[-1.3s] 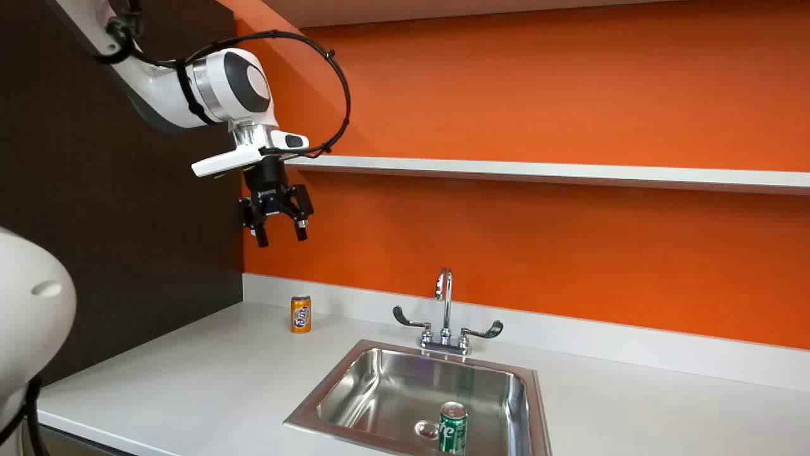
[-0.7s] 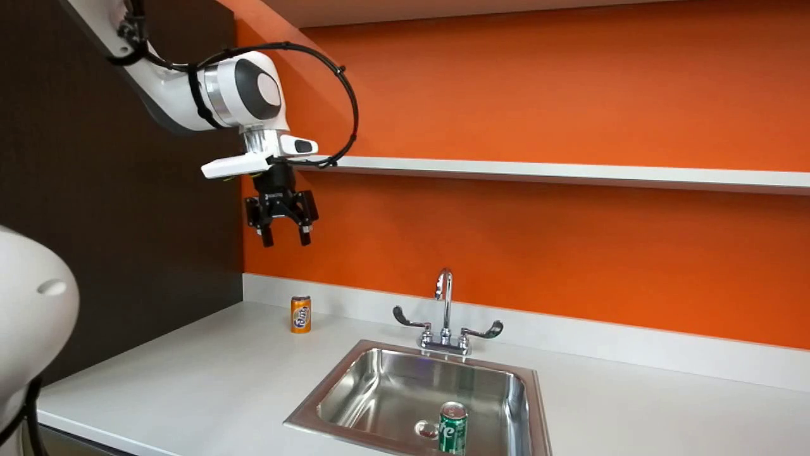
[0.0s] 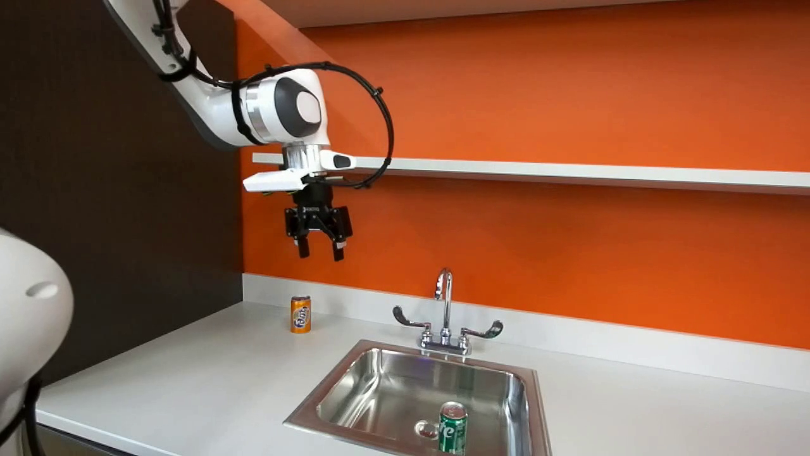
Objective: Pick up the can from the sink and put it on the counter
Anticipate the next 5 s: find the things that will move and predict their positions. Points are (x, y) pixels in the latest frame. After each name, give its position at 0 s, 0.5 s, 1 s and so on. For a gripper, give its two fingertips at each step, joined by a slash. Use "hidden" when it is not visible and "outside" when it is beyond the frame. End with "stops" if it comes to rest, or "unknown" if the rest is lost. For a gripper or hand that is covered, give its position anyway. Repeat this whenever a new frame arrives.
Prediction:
gripper: (339, 259)/(306, 257) (371, 278)/(339, 273) (408, 306)/(375, 297) (435, 336)/(401, 325) (448, 357)/(414, 346) (458, 382)/(425, 369) (463, 399)/(431, 384) (467, 410)/(435, 396) (467, 420)/(435, 405) (467, 427)/(435, 412) (468, 430)/(436, 416)

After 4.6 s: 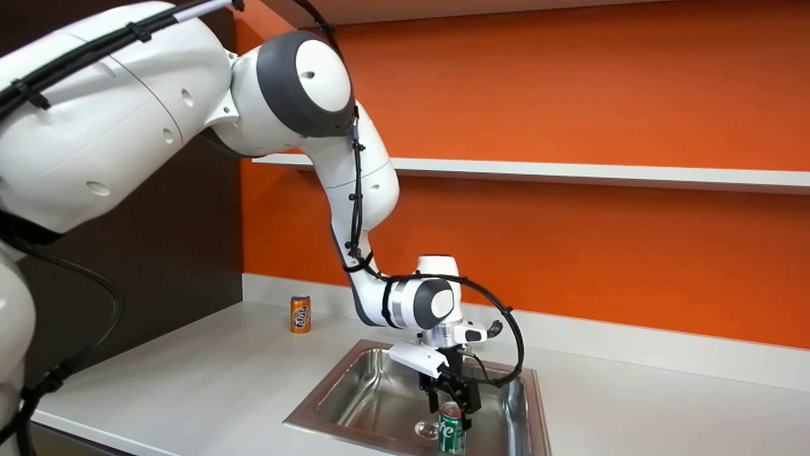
green Sprite can: (452, 428) (452, 428) (451, 427) (446, 415) (431, 398) (406, 375) (373, 358) (337, 349) (313, 348) (300, 355) (289, 361)
gripper: (467, 428)/(435, 413) (468, 431)/(436, 416) (463, 432)/(442, 422) (458, 418)/(437, 409) (444, 398)/(423, 390) (419, 374)/(398, 368) (386, 350)/(363, 349) (347, 339)/(325, 341) (321, 339)/(297, 342) (303, 352)/(279, 354) (303, 352)/(274, 355)

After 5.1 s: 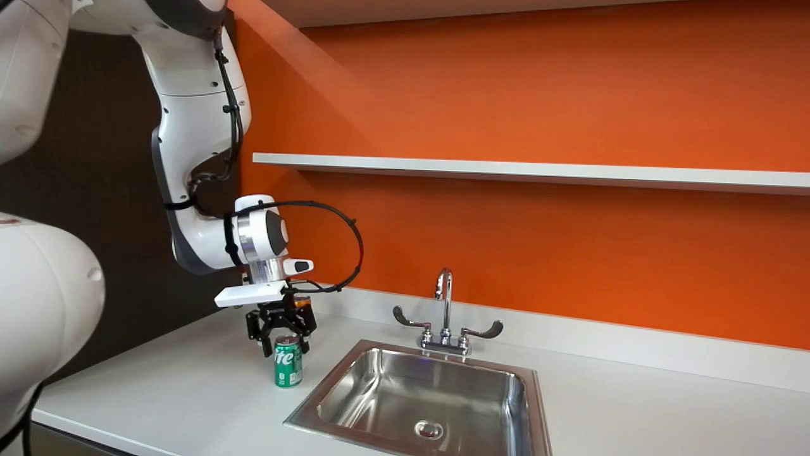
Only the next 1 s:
gripper: (305, 350)/(271, 354) (310, 328)/(275, 333) (308, 302)/(273, 307)

